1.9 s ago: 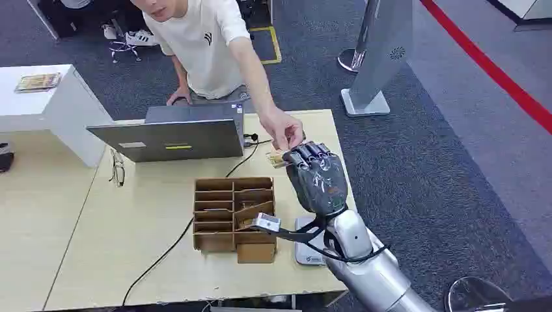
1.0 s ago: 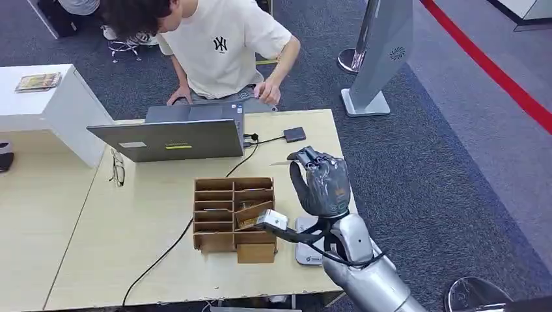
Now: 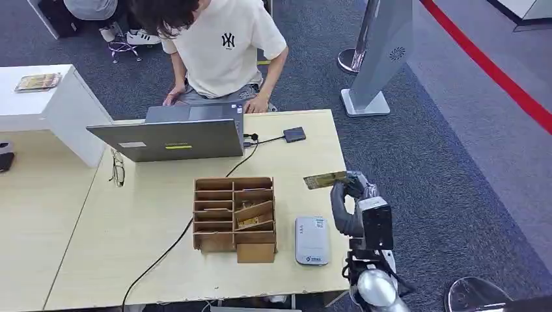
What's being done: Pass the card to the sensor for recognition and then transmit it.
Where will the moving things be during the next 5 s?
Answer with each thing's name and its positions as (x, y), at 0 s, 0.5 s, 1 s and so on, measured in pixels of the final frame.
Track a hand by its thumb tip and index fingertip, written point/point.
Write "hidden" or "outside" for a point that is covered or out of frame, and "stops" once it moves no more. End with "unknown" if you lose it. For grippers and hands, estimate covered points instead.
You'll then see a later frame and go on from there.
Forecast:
yellow printed card: (325, 179) (330, 206) (329, 226) (310, 242) (301, 239) (313, 233) (322, 233) (317, 235) (313, 236) (308, 235) (305, 234)
robot hand: (339, 184)/(340, 178) (341, 210)/(345, 205) (341, 228)/(347, 224) (322, 246)/(325, 239) (314, 238)/(315, 228) (322, 234)/(322, 224) (330, 231)/(330, 223) (326, 232)/(325, 223) (320, 232)/(318, 223) (315, 231)/(312, 221) (311, 229)/(309, 221)
human hand on the left: (178, 97)/(165, 106) (173, 99)/(161, 106) (172, 103)/(161, 105) (173, 103)/(161, 107) (177, 103)/(162, 107) (179, 103)/(164, 108) (174, 104)/(160, 109) (166, 104)/(151, 110) (197, 102)/(187, 107) (214, 104)/(208, 109) (210, 107)/(205, 113)

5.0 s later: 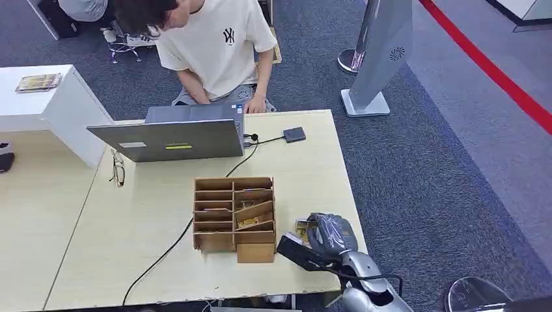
human hand on the right: (245, 109)/(250, 113) (245, 109)/(250, 113) (245, 109)/(250, 113) (243, 107)/(248, 112) (232, 96)/(230, 99) (237, 104)/(236, 108) (253, 126)/(258, 133) stops

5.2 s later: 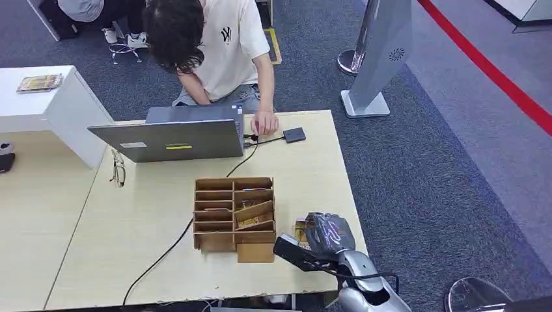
yellow printed card: (304, 234) (304, 234) (304, 234) (304, 234) (305, 232) (312, 222) (324, 203) (312, 185) (294, 143) (293, 103) (287, 102)
robot hand: (310, 229)/(308, 221) (310, 229)/(308, 221) (310, 229)/(308, 221) (310, 229)/(308, 221) (311, 228)/(309, 219) (320, 218)/(318, 210) (334, 203)/(333, 194) (322, 185)/(322, 177) (304, 142)/(303, 134) (305, 104)/(305, 95) (307, 108)/(307, 94)
human hand on the left: (210, 107)/(205, 113) (210, 107)/(205, 113) (210, 107)/(205, 113) (210, 107)/(205, 113) (210, 107)/(205, 113) (210, 107)/(205, 113) (210, 107)/(205, 113) (210, 107)/(205, 113) (210, 107)/(205, 113) (204, 105)/(200, 111) (190, 100)/(187, 106)
human hand on the right: (253, 128)/(259, 134) (253, 128)/(260, 137) (253, 128)/(260, 137) (252, 128)/(259, 137) (251, 128)/(257, 136) (251, 128)/(257, 135) (249, 129)/(256, 137) (251, 127)/(257, 134) (261, 118)/(269, 126) (274, 104)/(283, 115) (276, 101)/(282, 111)

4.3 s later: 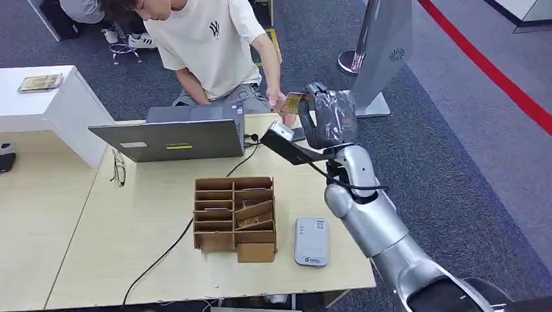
yellow printed card: (295, 103) (289, 103) (284, 102) (272, 95) hidden hidden hidden hidden hidden hidden hidden
robot hand: (304, 103)/(304, 95) (306, 107)/(306, 95) (309, 111)/(308, 94) (310, 124)/(307, 95) (302, 159)/(323, 112) (292, 185)/(332, 137) (269, 216)/(305, 159) (242, 246)/(267, 179) (237, 247)/(247, 195) (243, 240)/(245, 192) (246, 216)/(246, 192)
human hand on the left: (210, 107)/(205, 113) (195, 102)/(192, 108) (181, 97)/(179, 104) (167, 96)/(163, 103) (165, 104)/(155, 109) (167, 105)/(156, 109) stops
human hand on the right: (273, 105)/(284, 116) (275, 102)/(283, 112) (277, 100)/(281, 108) (273, 92)/(272, 99) (229, 87)/(223, 92) (210, 91)/(204, 97) (209, 88)/(202, 94) (206, 84)/(197, 90) (205, 75)/(200, 81) (203, 74)/(197, 78) (210, 82)/(204, 87)

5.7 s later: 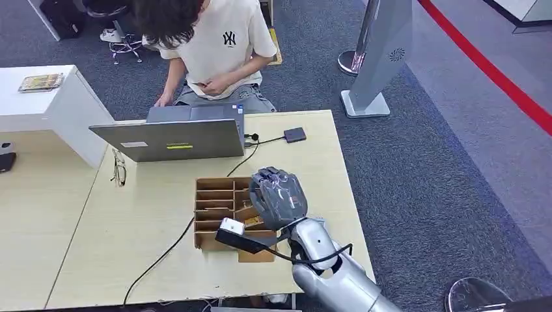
yellow printed card: (255, 192) (255, 192) (255, 192) (255, 192) (255, 191) (257, 189) (260, 184) (264, 171) (265, 155) (265, 140) (266, 125)
robot hand: (254, 195)/(253, 180) (254, 195)/(251, 179) (252, 194)/(248, 180) (252, 193)/(248, 173) (257, 193)/(254, 181) (259, 191)/(257, 183) (261, 188)/(259, 179) (274, 173)/(274, 166) (275, 158)/(275, 151) (276, 142)/(277, 135) (277, 127)/(278, 119)
human hand on the left: (166, 105)/(156, 109) (168, 105)/(158, 109) (153, 88)/(160, 96) (177, 36)/(185, 34) (176, 37)/(183, 33) (208, 67)/(216, 76) (219, 103)/(215, 109) stops
human hand on the right: (204, 82)/(195, 84) (236, 84)/(229, 91) (271, 107)/(277, 115) (274, 109)/(285, 115) (268, 107)/(277, 113) (260, 100)/(268, 104) (254, 113)/(260, 117) stops

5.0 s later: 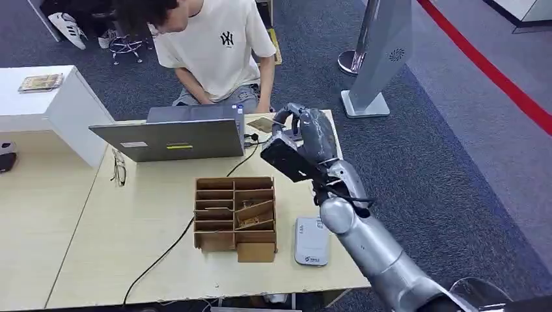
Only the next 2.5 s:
yellow printed card: (266, 125) (280, 116) (295, 107) (286, 114) (278, 121) (273, 125)
robot hand: (277, 127)/(278, 119) (289, 119)/(290, 109) (302, 110)/(303, 100) (296, 130)/(307, 104) (291, 149)/(312, 108) (287, 161)/(315, 110)
human hand on the right: (255, 113)/(260, 117) (271, 109)/(278, 114) (287, 105)/(296, 110) (258, 103)/(265, 109) (229, 101)/(233, 108) (212, 99)/(215, 108)

